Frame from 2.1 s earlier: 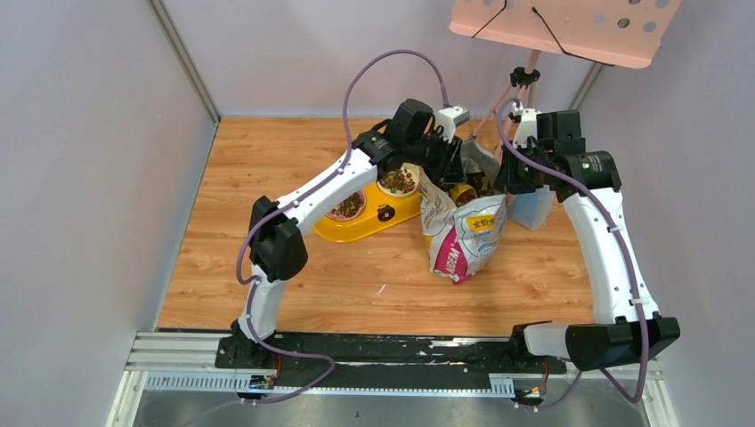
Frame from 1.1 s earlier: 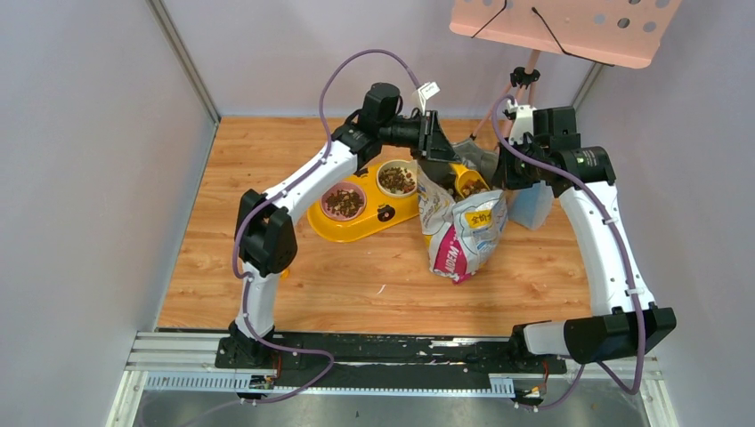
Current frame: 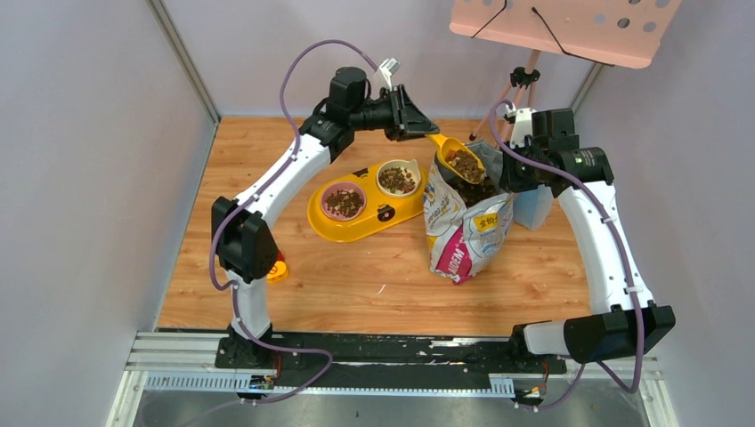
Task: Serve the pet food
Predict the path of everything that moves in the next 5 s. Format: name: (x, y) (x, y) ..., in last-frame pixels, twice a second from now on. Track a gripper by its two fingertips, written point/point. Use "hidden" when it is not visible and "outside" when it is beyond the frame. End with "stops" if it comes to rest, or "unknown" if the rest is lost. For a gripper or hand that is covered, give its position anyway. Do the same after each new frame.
yellow scoop: (455, 157) (449, 157) (447, 152) (447, 145) (420, 134) (395, 129) (378, 142) (375, 156) stops
robot's left gripper: (434, 131)/(437, 128) (429, 129)/(432, 127) (418, 133)/(420, 129) (427, 125)/(428, 120) (417, 129)/(418, 124) (365, 107)/(365, 102) (358, 127)/(359, 123) (357, 140)/(359, 137) (366, 137)/(370, 135) stops

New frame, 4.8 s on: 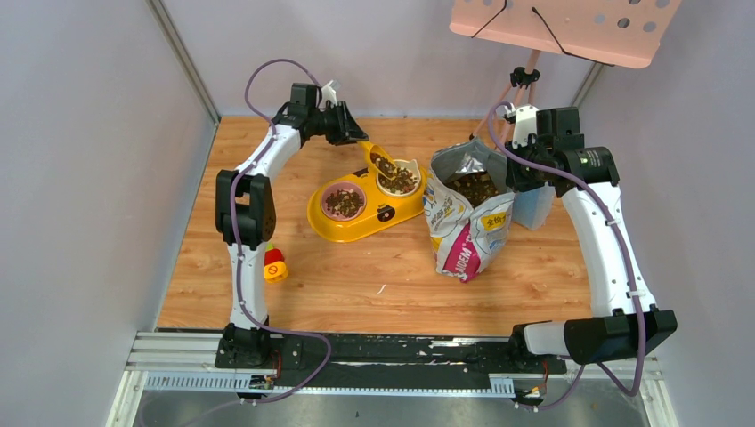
yellow scoop: (376, 157) (383, 152) (386, 147) (394, 119) (401, 91) (421, 120) (444, 161) (461, 186) (464, 190) stops
robot's left gripper: (364, 140)/(368, 138) (365, 135)/(369, 133) (375, 132)/(380, 132) (368, 118)/(373, 119) (376, 70)/(380, 72) (446, 108)/(449, 112) (456, 154)/(460, 158) (462, 171)/(467, 176) (467, 180)/(472, 184) stops

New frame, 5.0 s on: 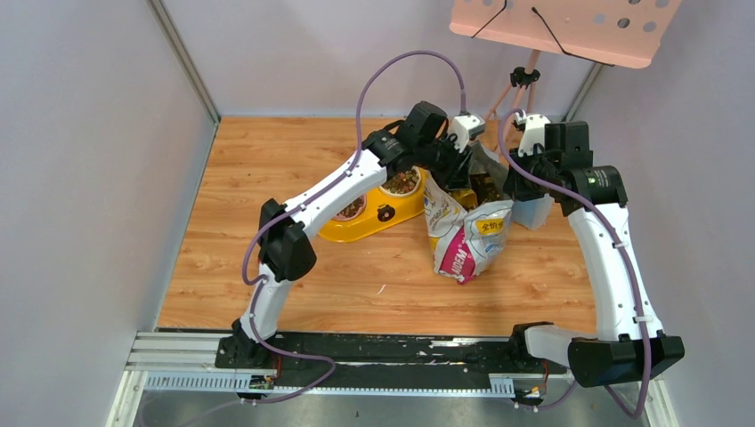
yellow scoop: (464, 193) (461, 192) (460, 189) (462, 185) (460, 180) (451, 172) (447, 163) (444, 154) (432, 148) (389, 153) (345, 158)
robot's left gripper: (468, 184)/(471, 189) (464, 182)/(467, 186) (461, 176)/(465, 179) (459, 169)/(462, 171) (452, 156)/(455, 157) (436, 147)/(440, 146) (433, 146)/(435, 142) (408, 128)/(409, 122) (416, 124)/(417, 119) (369, 114)/(369, 108) (314, 138)/(314, 133)

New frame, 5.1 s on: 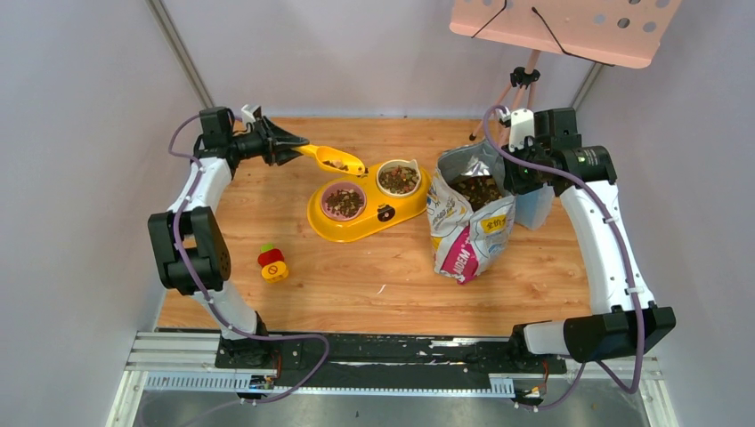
yellow scoop: (333, 159) (319, 175) (305, 179) (312, 178) (324, 167) (318, 161) (316, 199) (319, 257) (301, 254) (293, 245) (291, 243)
robot's left gripper: (309, 148)/(309, 142) (297, 164)/(299, 159) (285, 164)/(289, 160) (302, 160)/(307, 158) (322, 153)/(328, 153) (312, 125)/(319, 128) (317, 180)/(320, 184) (320, 232)/(324, 231) (299, 232)/(304, 230) (283, 229)/(297, 225) (298, 161)/(314, 167)

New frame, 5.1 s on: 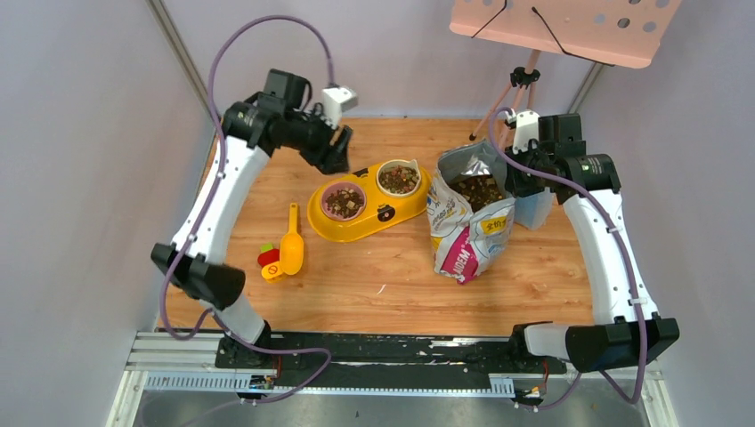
pet food bag: (471, 213) (472, 212) (474, 213) (475, 214) (476, 214) (463, 218) (433, 231) (431, 232) (428, 234) (423, 239) (421, 240)
robot's left gripper: (332, 156)/(347, 169) (430, 200)/(438, 228) (460, 214)/(476, 238) (467, 219)/(478, 232) (480, 219)/(482, 222) (444, 227)/(444, 227) (385, 236)/(385, 236) (393, 222)/(394, 248) (394, 227)/(395, 239) (372, 226)/(372, 226) (361, 226)/(361, 227)
robot's right gripper: (506, 186)/(508, 186) (499, 183)/(508, 181) (491, 172)/(511, 168) (494, 165)/(516, 160) (495, 161)/(518, 157) (499, 150)/(521, 146) (488, 181)/(508, 161) (493, 211)/(497, 184) (471, 210)/(469, 190) (487, 198)/(487, 197) (486, 211)/(486, 210)

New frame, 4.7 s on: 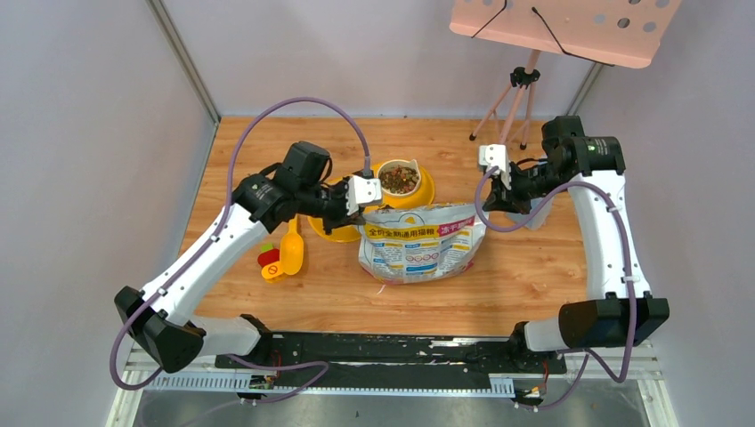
robot's left gripper: (361, 222)/(361, 222) (351, 213)/(354, 233) (376, 215)/(376, 236) (366, 211)/(366, 211) (365, 212)/(365, 212) (361, 212)/(361, 212) (361, 211)/(361, 211) (363, 207)/(364, 213) (404, 206)/(403, 220) (404, 215)/(404, 215) (405, 215)/(405, 215)
robot's right gripper: (487, 208)/(487, 206) (479, 218)/(480, 207) (462, 225)/(463, 210) (477, 213)/(477, 212) (475, 217)/(476, 215) (460, 226)/(462, 207) (440, 221)/(441, 212) (445, 220)/(445, 218) (445, 220)/(445, 219) (444, 221)/(445, 215) (427, 213)/(430, 202)

